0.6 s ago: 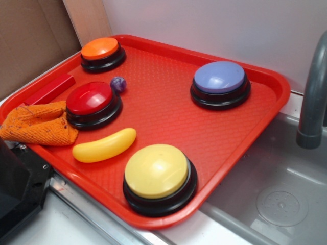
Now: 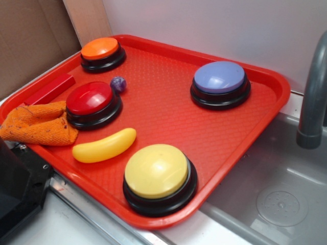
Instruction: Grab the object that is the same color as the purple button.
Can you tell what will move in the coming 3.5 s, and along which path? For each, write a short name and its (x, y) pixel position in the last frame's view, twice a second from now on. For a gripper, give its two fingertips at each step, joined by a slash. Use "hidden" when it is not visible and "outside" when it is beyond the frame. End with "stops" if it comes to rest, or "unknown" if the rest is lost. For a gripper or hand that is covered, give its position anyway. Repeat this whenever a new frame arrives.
purple marble: (118, 85) (118, 85) (118, 85) (118, 85) (118, 85) (118, 85) (114, 72) (106, 40)
robot's right gripper: outside (43, 10)/(80, 9) (80, 41)/(113, 39) (98, 63)/(129, 63) (104, 75)/(134, 76) (108, 78)/(137, 80) (111, 80)/(130, 81) (106, 44)/(127, 43)

